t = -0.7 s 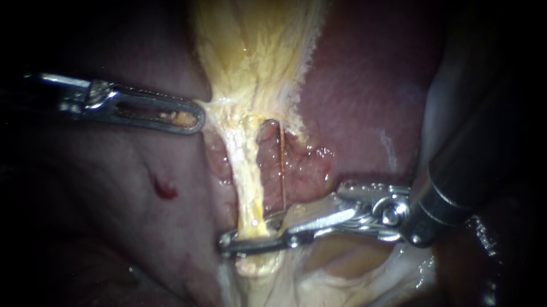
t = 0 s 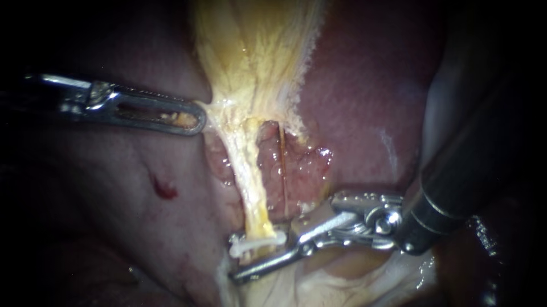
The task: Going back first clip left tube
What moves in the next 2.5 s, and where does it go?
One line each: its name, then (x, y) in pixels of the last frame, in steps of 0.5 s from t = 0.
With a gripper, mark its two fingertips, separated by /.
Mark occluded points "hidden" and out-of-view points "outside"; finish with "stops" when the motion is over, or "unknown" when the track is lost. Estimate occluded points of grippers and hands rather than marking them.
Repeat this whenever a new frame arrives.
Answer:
white surgical clip: (257, 244) (253, 235) (249, 226) (248, 221) (251, 221) (253, 222)
left gripper: (205, 115)/(203, 121) (205, 116)/(203, 122) (204, 116)/(203, 122) (209, 119)/(208, 125) (222, 125)/(221, 131) (235, 130)/(233, 137)
right gripper: (232, 238)/(232, 279) (255, 212)/(255, 256) (277, 187)/(278, 232) (294, 169)/(298, 217) (306, 162)/(312, 213) (318, 156)/(326, 209)

